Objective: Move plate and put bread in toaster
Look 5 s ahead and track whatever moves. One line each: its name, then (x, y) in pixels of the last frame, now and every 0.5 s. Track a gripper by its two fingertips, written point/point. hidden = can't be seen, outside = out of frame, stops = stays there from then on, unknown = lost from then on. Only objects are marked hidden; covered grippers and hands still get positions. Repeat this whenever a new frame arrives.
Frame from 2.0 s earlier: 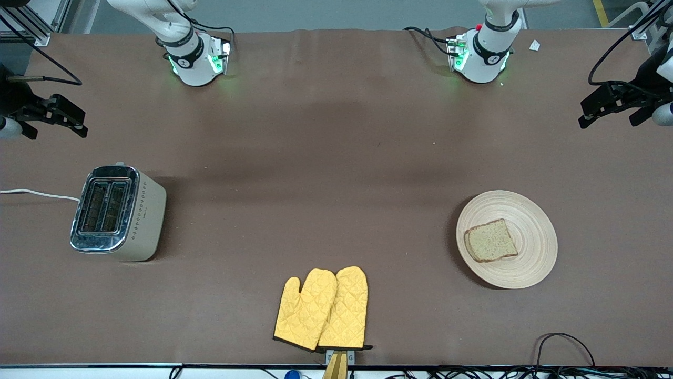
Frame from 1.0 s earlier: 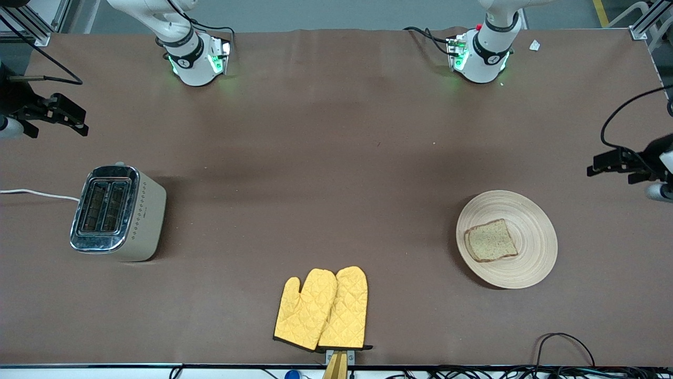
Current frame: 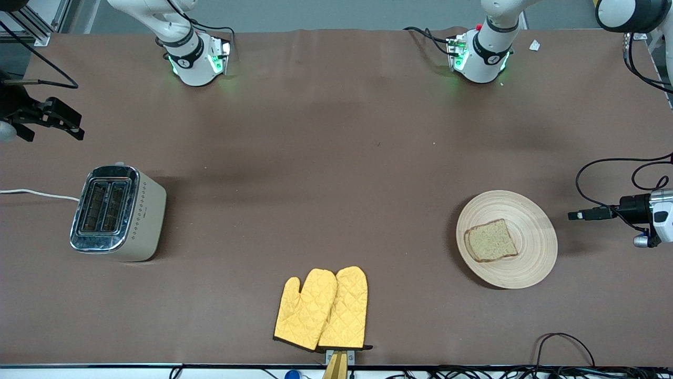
round wooden plate: (507, 239) (507, 239) (507, 239) (507, 239) (506, 239) (503, 240) (503, 241) (503, 241) (503, 241) (475, 237) (427, 221)
slice of bread: (490, 241) (490, 241) (490, 241) (490, 241) (489, 241) (486, 242) (486, 243) (485, 243) (485, 244) (457, 238) (409, 219)
robot's left gripper: (569, 216)/(579, 214) (563, 224)/(569, 221) (556, 228)/(559, 226) (551, 232)/(554, 230) (544, 235)/(547, 234) (539, 235)/(540, 234) (538, 236)/(540, 236) (540, 236)/(541, 236) (542, 232)/(542, 232) (524, 236)/(523, 236) (471, 223)/(470, 223)
robot's right gripper: (34, 135)/(81, 134) (33, 137)/(80, 136) (33, 137)/(80, 136) (32, 138)/(78, 137) (28, 138)/(74, 138) outside/(49, 131) outside/(47, 125) stops

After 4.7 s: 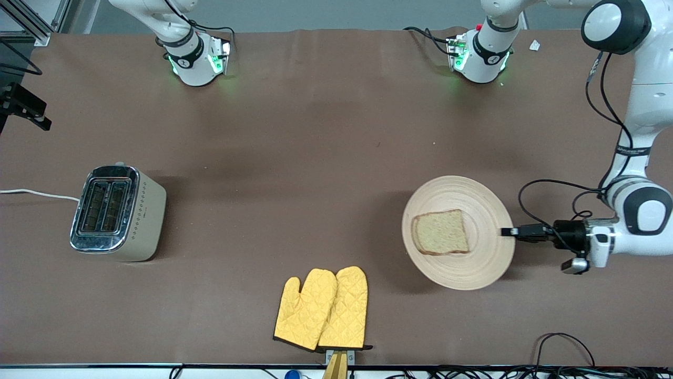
round wooden plate: (459, 233) (400, 210) (367, 213) (336, 217) (318, 218) stops
slice of bread: (440, 233) (382, 208) (350, 212) (319, 217) (303, 219) stops
robot's left gripper: (504, 232)/(503, 233) (442, 217)/(443, 218) (397, 219)/(398, 220) (361, 220)/(362, 221) (356, 218)/(358, 219) (362, 233)/(370, 236) (408, 253)/(426, 253) (480, 243)/(510, 247) (555, 218)/(597, 221) (603, 190)/(651, 188) (620, 173)/(671, 171)
robot's right gripper: outside/(47, 124) (1, 127)/(52, 126) (8, 129)/(57, 127) (77, 157)/(113, 155) (162, 207)/(191, 205) (223, 218)/(249, 216) (265, 229)/(289, 225) (266, 221)/(285, 218) (270, 219)/(285, 217) stops

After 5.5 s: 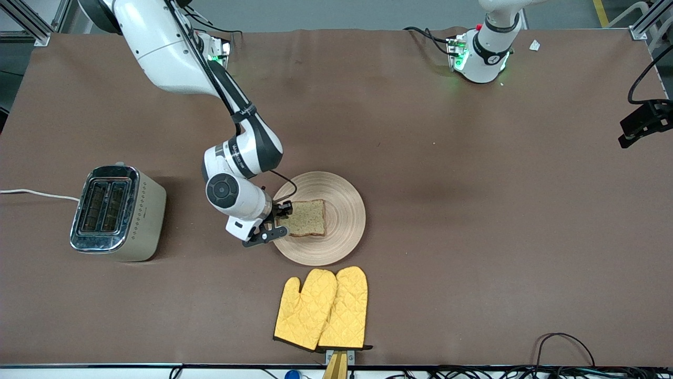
slice of bread: (302, 218) (302, 218) (302, 218) (297, 220) (257, 228) (195, 216) (134, 205) (94, 197) (97, 199) (100, 201) (104, 203)
robot's left gripper: (624, 143)/outside (605, 134)/(654, 132) (601, 131)/(648, 129) (597, 132)/(644, 131) (598, 133)/(646, 132) (597, 133)/(644, 133) (595, 134)/(642, 133) stops
robot's right gripper: (272, 219)/(285, 215) (275, 219)/(286, 216) (278, 218)/(283, 217) (280, 219)/(281, 219) (231, 224)/(232, 224) (87, 196)/(88, 196) (31, 183)/(33, 183) (59, 180)/(60, 180) (60, 180)/(61, 180) (67, 185)/(69, 185) (74, 191)/(76, 191)

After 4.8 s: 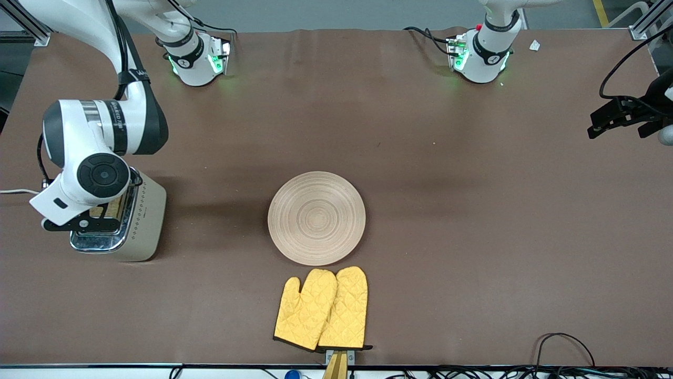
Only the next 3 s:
robot's left gripper: (592, 134)/(638, 134) (591, 134)/(637, 134) (587, 135)/(632, 135) (588, 135)/(633, 134) (591, 134)/(637, 134) (571, 132)/(617, 132) (554, 129)/(600, 130)
robot's right gripper: (72, 188)/(73, 188) (80, 195)/(82, 195) (96, 196)/(104, 196) (57, 202)/(99, 206) (29, 184)/(69, 195) outside/(37, 141) (16, 140)/(58, 146)

